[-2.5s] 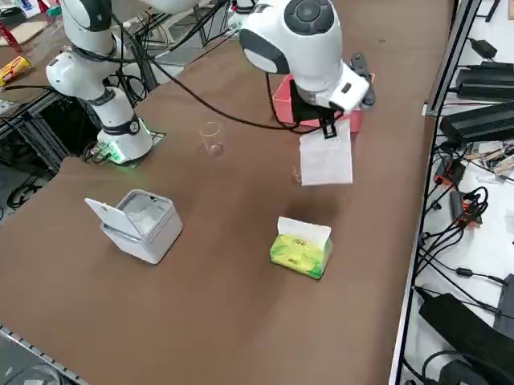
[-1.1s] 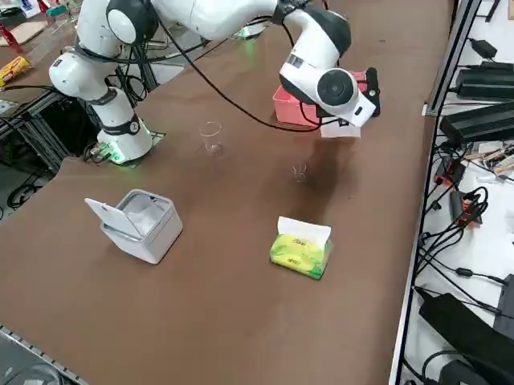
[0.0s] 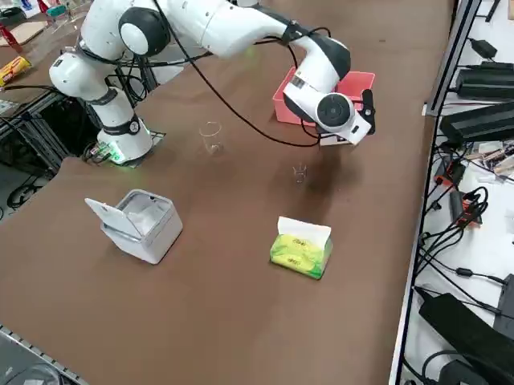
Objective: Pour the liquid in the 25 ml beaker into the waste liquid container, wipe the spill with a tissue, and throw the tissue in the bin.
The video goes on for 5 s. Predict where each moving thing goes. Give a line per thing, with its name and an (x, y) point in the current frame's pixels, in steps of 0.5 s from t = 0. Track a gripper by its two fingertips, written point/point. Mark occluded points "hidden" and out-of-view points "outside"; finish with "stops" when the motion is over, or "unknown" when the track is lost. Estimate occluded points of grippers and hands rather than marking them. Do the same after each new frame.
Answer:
gripper: (341, 122)/(341, 120) (342, 120)/(341, 119) (344, 123)/(343, 121) (341, 127)/(341, 126) (340, 130)/(340, 129) stops

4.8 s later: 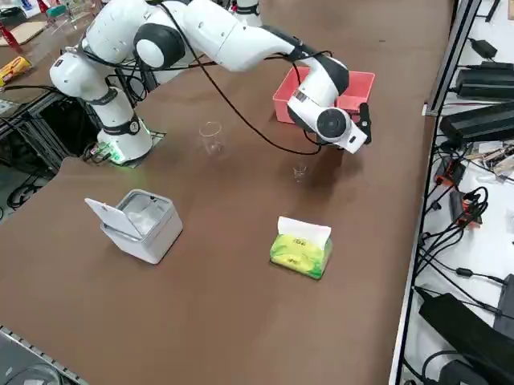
white tissue: hidden hidden hidden hidden hidden (323, 137) (309, 135) (279, 140) (243, 148) (205, 159) (167, 171)
gripper: (341, 132)/(341, 130) (341, 131)/(341, 130) (342, 131)/(342, 130) (345, 129)/(344, 128) (339, 127)/(339, 125) (328, 115)/(328, 113) (310, 113)/(310, 111) (282, 118)/(282, 115) (240, 122)/(240, 120) (195, 132)/(196, 129) (154, 145)/(155, 142)

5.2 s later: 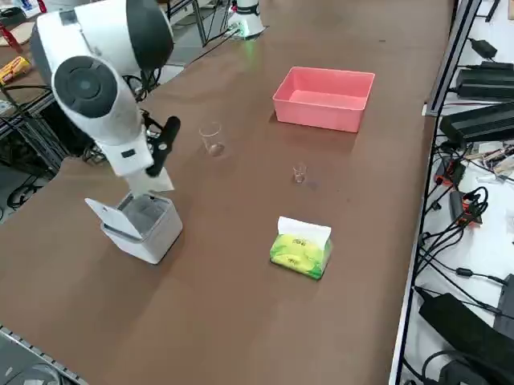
white tissue: (148, 176) (140, 185) (132, 193) (132, 201) (138, 209) (140, 211) (143, 212) stops
gripper: (136, 150)/(138, 147) (113, 153)/(115, 150) (109, 159)/(111, 155) (112, 164)/(114, 160) (111, 169)/(116, 160) (114, 180)/(131, 149) (156, 174)/(169, 139) (192, 154)/(200, 118) (216, 126)/(226, 92) (211, 91)/(224, 64) (227, 64)/(245, 42)

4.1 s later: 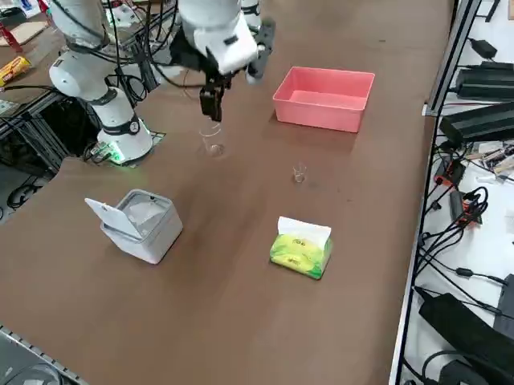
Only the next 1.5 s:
gripper: (216, 117)/(226, 84) (213, 83)/(227, 57) (231, 62)/(249, 41) (233, 59)/(254, 41)

